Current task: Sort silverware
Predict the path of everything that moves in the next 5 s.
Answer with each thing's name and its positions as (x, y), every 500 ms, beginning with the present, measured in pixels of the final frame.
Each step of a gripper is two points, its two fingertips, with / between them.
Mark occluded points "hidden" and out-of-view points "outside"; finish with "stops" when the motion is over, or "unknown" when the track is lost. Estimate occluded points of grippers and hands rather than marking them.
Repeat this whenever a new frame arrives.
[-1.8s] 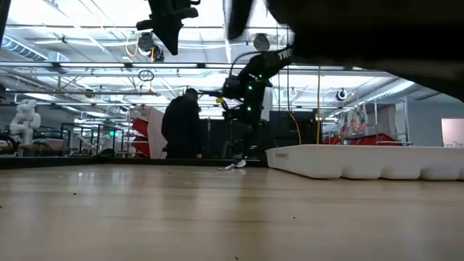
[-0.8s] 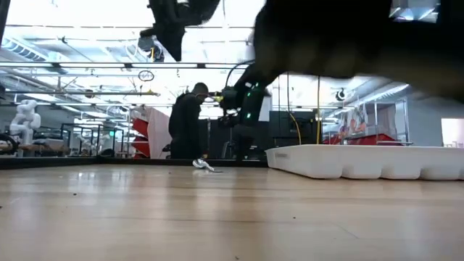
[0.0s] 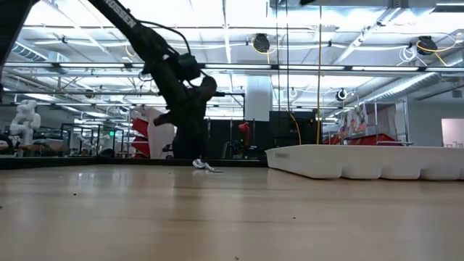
metal spoon: (206, 166) (206, 166) (211, 167) (230, 136) (269, 120) (300, 133) (302, 146) hidden hidden hidden hidden
robot's left gripper: (193, 137)/(199, 134) (186, 161)/(199, 155) (201, 170)/(208, 166) (221, 153)/(222, 153) (265, 94)/(265, 94) (293, 127)/(293, 127) (289, 144)/(290, 143) (283, 142)/(291, 135) (190, 96)/(198, 91) (33, 93)/(46, 88) outside
robot's right gripper: (297, 9)/(297, 9) outside outside outside outside stops

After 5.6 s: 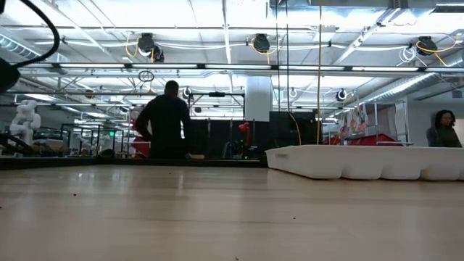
metal fork: hidden hidden hidden hidden (190, 89) (255, 42) (284, 113) (287, 140) (292, 139) (297, 138) (295, 151)
robot's left gripper: outside outside outside outside (146, 103)/(146, 103) (223, 41)/(223, 41) (262, 98)/(262, 98) (274, 132)/(274, 132) (285, 126)/(285, 126) (288, 130)/(289, 129) (290, 131)/(293, 128)
robot's right gripper: outside outside outside outside outside (319, 19)/(319, 19) (322, 34)/(322, 34) stops

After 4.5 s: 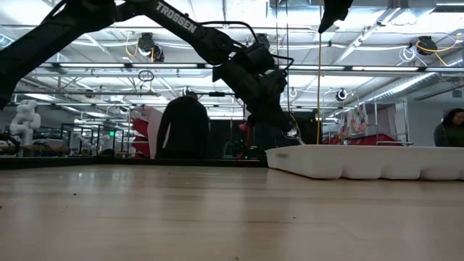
metal fork: (297, 138) (295, 151) stops
robot's left gripper: (288, 130)/(289, 129) (290, 131)/(293, 128) (271, 20)/(274, 12) outside outside outside outside (126, 29)/(119, 17) (122, 38)/(114, 26) (125, 66)/(121, 56) (124, 77)/(119, 67)
robot's right gripper: (319, 34)/(319, 34) (320, 34)/(320, 34) outside outside outside outside (378, 8)/(378, 8) (368, 48)/(368, 48) (365, 50)/(365, 50) (365, 61)/(365, 61) (365, 63)/(365, 63)

